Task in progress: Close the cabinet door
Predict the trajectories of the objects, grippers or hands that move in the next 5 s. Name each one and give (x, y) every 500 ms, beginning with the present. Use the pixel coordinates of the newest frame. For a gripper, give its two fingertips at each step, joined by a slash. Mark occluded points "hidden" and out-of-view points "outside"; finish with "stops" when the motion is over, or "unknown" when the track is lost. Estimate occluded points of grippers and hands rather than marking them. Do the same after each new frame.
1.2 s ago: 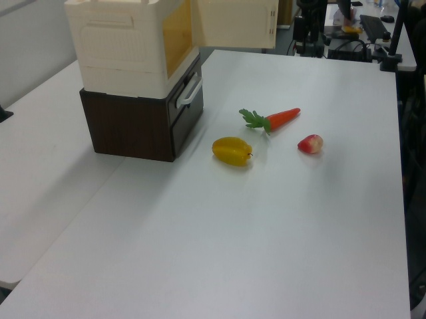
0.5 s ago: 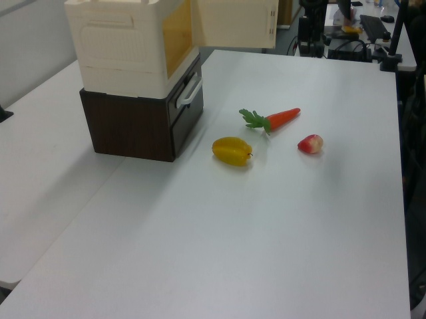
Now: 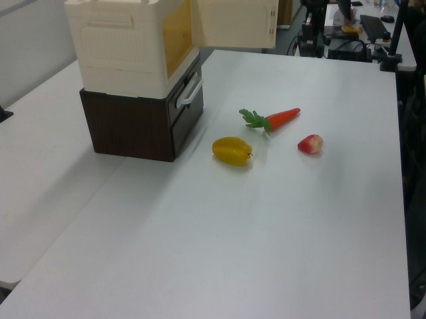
cream cabinet door with orange handle: (237, 21) (237, 21) (237, 21) (237, 21) (236, 22) (231, 26) (222, 31) (197, 34) (178, 37) stops
gripper: (312, 49)/(310, 52) (314, 45)/(313, 46) (318, 30)/(318, 30) (299, 21)/(299, 21) (270, 28)/(270, 28) (255, 35)/(255, 35) (237, 48)/(237, 48) (206, 55)/(206, 55) (187, 58)/(187, 58) (176, 59)/(176, 59) (174, 59)/(174, 59)

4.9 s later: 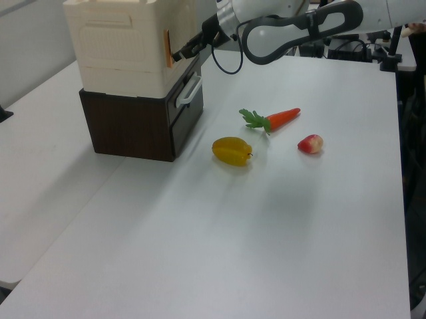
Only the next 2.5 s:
gripper: (174, 59)/(174, 59) (177, 58)/(177, 58) (227, 63)/(226, 64) (280, 65)/(278, 67) (308, 46)/(297, 56) (311, 40)/(298, 50)

